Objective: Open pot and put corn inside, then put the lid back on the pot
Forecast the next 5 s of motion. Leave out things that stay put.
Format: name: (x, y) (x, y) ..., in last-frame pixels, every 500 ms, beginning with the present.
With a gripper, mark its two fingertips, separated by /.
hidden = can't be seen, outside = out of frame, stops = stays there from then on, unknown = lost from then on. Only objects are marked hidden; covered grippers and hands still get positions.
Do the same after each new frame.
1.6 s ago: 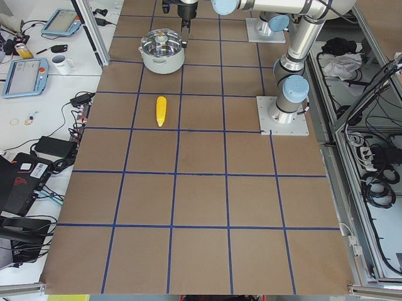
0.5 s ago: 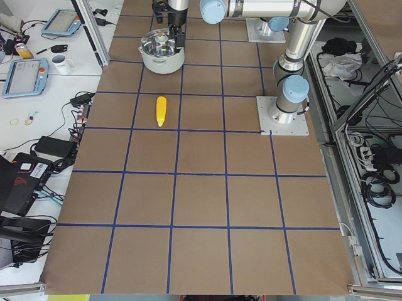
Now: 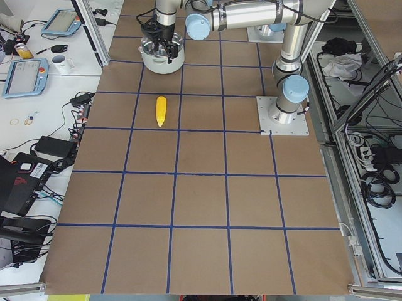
yellow corn cob: (161, 110) (161, 110) (161, 110) (161, 110) (161, 110) (161, 110) (161, 110) (160, 110) (159, 107) (155, 100) (148, 81)
glass pot lid: (161, 41) (161, 41) (161, 41) (161, 41) (161, 41) (161, 41) (161, 41) (161, 40) (166, 24) (175, 6) (184, 1)
robot's left gripper: (169, 64)/(157, 53) (167, 81)/(151, 75) (166, 94)/(150, 90) (163, 103)/(147, 102) (164, 106)/(148, 105) (166, 108)/(150, 108) (167, 109)/(152, 110) (165, 110)/(157, 111) (165, 108)/(159, 109) (160, 102)/(153, 102) (150, 79)/(143, 79)
robot's right gripper: outside outside (169, 14)/(170, 5) (156, 39)/(159, 30) (156, 41)/(159, 33) (157, 41)/(160, 34) (159, 40)/(160, 35) (159, 39)/(160, 34) (161, 24)/(162, 19) (171, 0)/outside outside

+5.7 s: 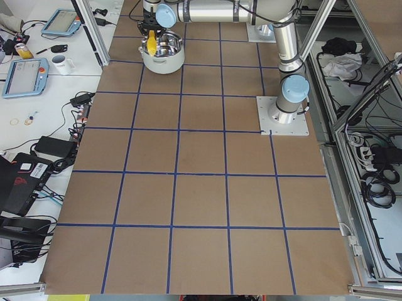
yellow corn cob: (151, 42) (157, 40) (158, 41) (158, 43) (161, 45) (166, 49) stops
glass pot lid: hidden hidden hidden hidden hidden hidden (187, 1) (172, 15) (165, 28) (161, 38) (161, 40)
robot's left gripper: (155, 44)/(149, 43) (159, 40)/(154, 39) (162, 43)/(156, 43) (161, 43)/(156, 42) (165, 43)/(152, 42) (166, 35)/(150, 32) (167, 19)/(149, 13) (165, 32)/(146, 24) (169, 38)/(154, 28) (169, 43)/(160, 32) (168, 41)/(164, 29)
robot's right gripper: outside outside outside outside outside outside outside (169, 10)/(169, 5) (158, 30)/(159, 25) (158, 34)/(159, 29) (159, 38)/(160, 33)

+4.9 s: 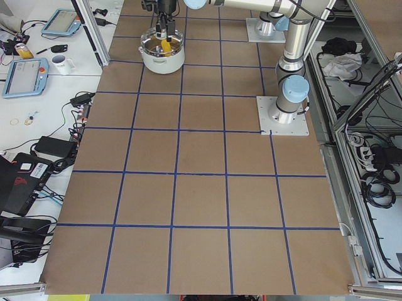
robot's left gripper: (169, 42)/(162, 30) (168, 37)/(168, 25) (169, 37)/(171, 26) (171, 36)/(173, 24) (174, 38)/(176, 26) (174, 38)/(177, 25) (175, 38)/(178, 26) stops

